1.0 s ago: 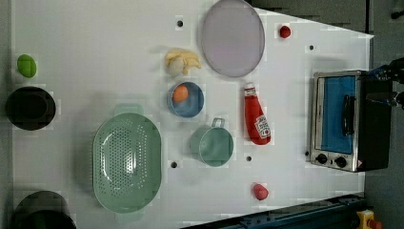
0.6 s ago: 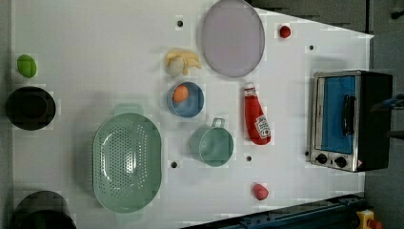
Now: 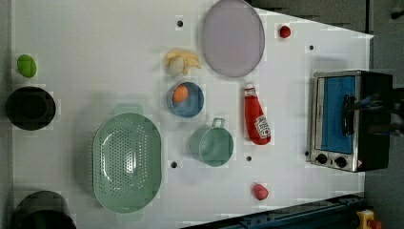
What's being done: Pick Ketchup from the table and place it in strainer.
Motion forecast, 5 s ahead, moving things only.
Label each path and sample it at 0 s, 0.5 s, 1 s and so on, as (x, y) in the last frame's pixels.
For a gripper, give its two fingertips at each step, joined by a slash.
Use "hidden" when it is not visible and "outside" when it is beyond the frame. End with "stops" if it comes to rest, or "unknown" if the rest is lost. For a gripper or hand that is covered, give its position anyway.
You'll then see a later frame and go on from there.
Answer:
red ketchup bottle: (256, 116) (256, 116) (256, 116) (256, 117) (256, 113) (254, 111) (251, 112) (248, 113) (212, 127) (157, 148) (123, 161)
robot gripper: (348, 107)/(368, 129) (292, 123)/(315, 128) (276, 118)/(296, 119) (254, 128)/(276, 125) (246, 127)/(266, 125) (243, 128)/(262, 127) (236, 131)/(258, 131) (230, 134)/(253, 136) (205, 143)/(228, 145) (169, 155)/(190, 157) (185, 149)/(201, 155)

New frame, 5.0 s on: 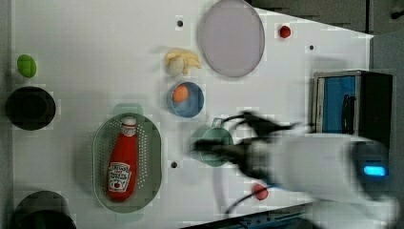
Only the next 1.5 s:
robot gripper: (193, 146)/(208, 154) (262, 132)/(276, 149) (331, 118)/(344, 144) (369, 110)/(382, 142)

